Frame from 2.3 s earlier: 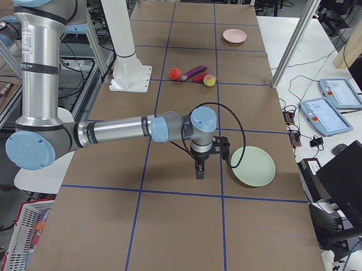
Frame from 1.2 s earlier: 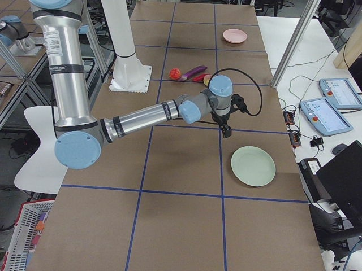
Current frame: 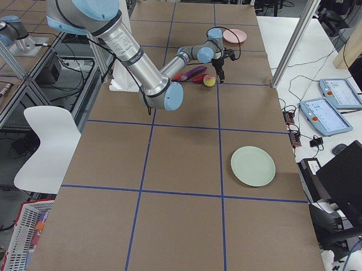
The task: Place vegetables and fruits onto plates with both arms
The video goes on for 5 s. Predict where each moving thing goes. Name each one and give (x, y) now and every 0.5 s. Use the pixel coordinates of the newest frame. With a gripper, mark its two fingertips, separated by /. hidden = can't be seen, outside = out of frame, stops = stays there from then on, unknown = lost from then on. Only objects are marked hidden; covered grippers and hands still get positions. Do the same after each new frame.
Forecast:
yellow-pink peach: (209, 80) (209, 80) (209, 80) (209, 80) (219, 90) (241, 111) (249, 138) (253, 168) (249, 168) (246, 169) (243, 169)
robot's right gripper: (218, 75)/(222, 83) (213, 75)/(216, 82) (211, 76)/(215, 82) (210, 78)/(213, 84) (216, 76)/(219, 82) (240, 101)/(247, 109) (251, 146)/(260, 156) (251, 156)/(261, 170) (247, 114)/(256, 126) (204, 74)/(207, 84) (181, 67)/(181, 75)

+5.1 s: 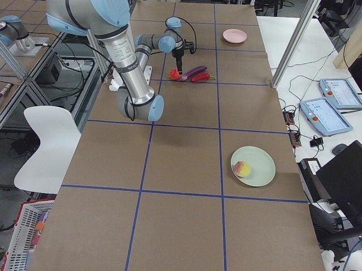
red pomegranate: (175, 74) (175, 74) (175, 74) (176, 73) (201, 86) (230, 101) (244, 119) (254, 138) (263, 156) (260, 156) (254, 154)
robot's left gripper: outside outside outside outside outside outside outside outside outside outside outside/(218, 3)
robot's right gripper: (180, 66)/(181, 75) (179, 67)/(179, 76) (177, 70)/(177, 79) (178, 71)/(178, 78) (196, 69)/(196, 76) (231, 91)/(234, 99) (254, 129)/(259, 139) (256, 148)/(262, 159) (259, 148)/(264, 162) (257, 152)/(261, 169) (229, 170)/(232, 189)

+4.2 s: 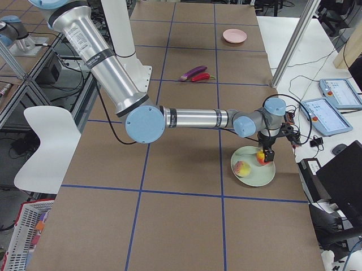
red pomegranate: (264, 158) (258, 155) (252, 153) (247, 151) stops
red chili pepper: (202, 77) (202, 77) (202, 77) (202, 77) (202, 77) (202, 77) (206, 74) (215, 64) (222, 53) (228, 42) (234, 32)
robot's left gripper: outside outside (222, 7)/(220, 10) (217, 32)/(216, 36) (209, 58)/(211, 64) (205, 71)/(208, 78) (205, 75)/(206, 79) (215, 67)/(215, 70) (236, 48)/(235, 50) (244, 32)/(241, 34) (239, 31)/(236, 34)
robot's right gripper: (261, 147)/(266, 162) (246, 160)/(250, 178) (221, 171)/(224, 191) (218, 171)/(220, 190) stops

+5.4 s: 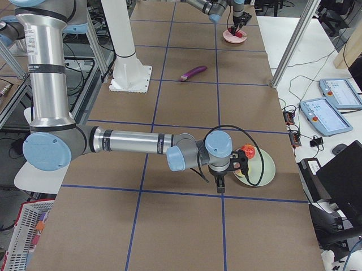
purple eggplant: (193, 73) (193, 73) (193, 73) (193, 71) (193, 69) (192, 67) (207, 52) (226, 32) (230, 33) (234, 33) (235, 33)
robot's left gripper: (240, 30)/(234, 37) (234, 34)/(233, 40) (214, 49)/(218, 53) (195, 63)/(200, 68) (188, 68)/(193, 74) (192, 68)/(194, 71) (209, 52)/(210, 55) (230, 33)/(229, 37) (238, 31)/(236, 34) (239, 31)/(236, 36) (240, 22)/(236, 29)

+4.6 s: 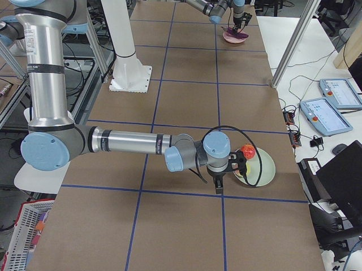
robot's left gripper: (239, 30)/(236, 35) (240, 21)/(236, 27) (232, 3)/(229, 9) outside outside outside outside outside stops
robot's right gripper: (216, 169)/(219, 189) (216, 169)/(219, 188) (216, 169)/(218, 188) (213, 168)/(216, 188) (211, 169)/(214, 188) (208, 170)/(210, 190) (207, 173)/(209, 192) (206, 164)/(208, 183) (203, 154)/(204, 172) stops

